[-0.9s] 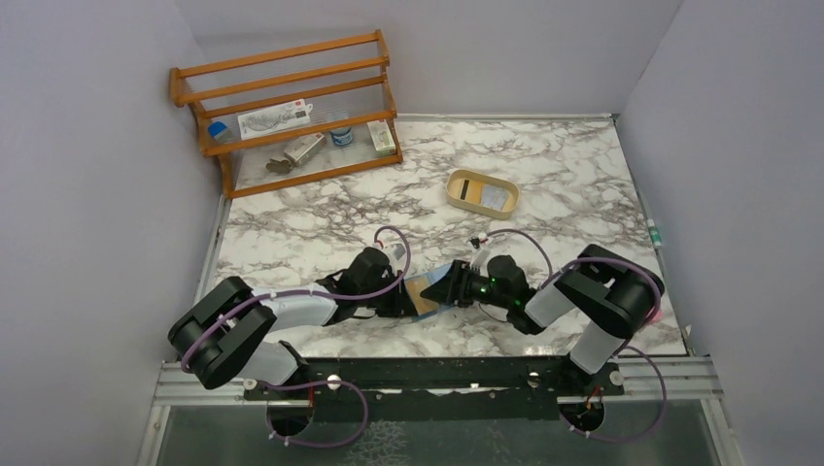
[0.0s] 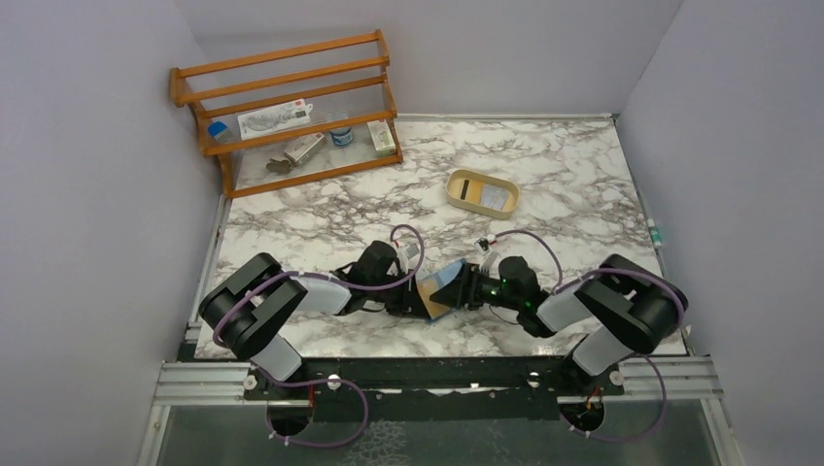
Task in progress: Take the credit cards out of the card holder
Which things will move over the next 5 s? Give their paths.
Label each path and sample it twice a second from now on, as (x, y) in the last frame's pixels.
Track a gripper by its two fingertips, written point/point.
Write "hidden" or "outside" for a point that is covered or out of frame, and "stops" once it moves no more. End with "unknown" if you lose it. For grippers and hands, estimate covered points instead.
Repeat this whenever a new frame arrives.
blue card holder: (448, 287) (460, 300) (460, 300) (460, 296) stops
gold credit card: (434, 297) (443, 299) (443, 299) (443, 295) (450, 296) (460, 296) (468, 296) (478, 295) (487, 282) (487, 221) (473, 178)
robot's right gripper: (430, 300)/(440, 299) (435, 315)/(447, 315) (430, 314)/(437, 315) (427, 310)/(437, 310) (437, 314)/(447, 314) (446, 312)/(457, 312) (457, 311)/(464, 311) (471, 309)/(471, 309) (482, 306)/(482, 306) (479, 233)/(479, 233) (464, 189)/(464, 189)

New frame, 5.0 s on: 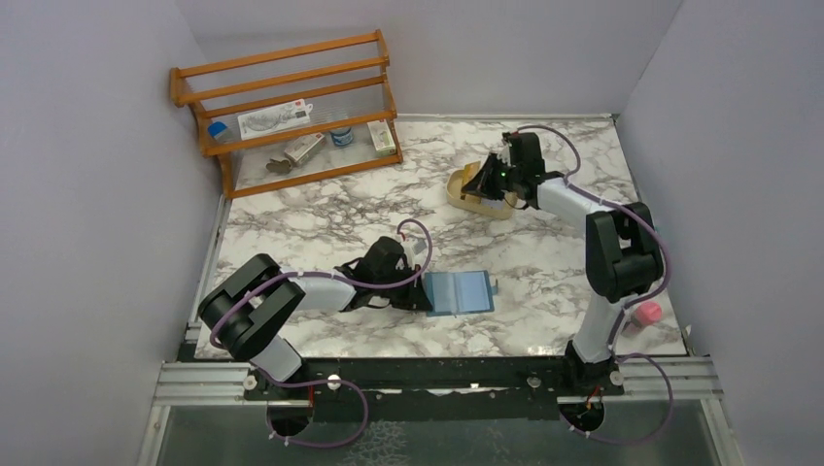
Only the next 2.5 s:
robot's left gripper: (430, 308)/(430, 308) (431, 307)/(431, 307) (431, 306)/(431, 306) (430, 305)/(430, 305) (423, 286)/(432, 287) (377, 250)/(411, 253)
robot's right gripper: (464, 189)/(464, 189) (460, 187)/(460, 187) (460, 197)/(463, 199) (459, 173)/(471, 177) (474, 194)/(495, 199) (480, 212)/(506, 215)

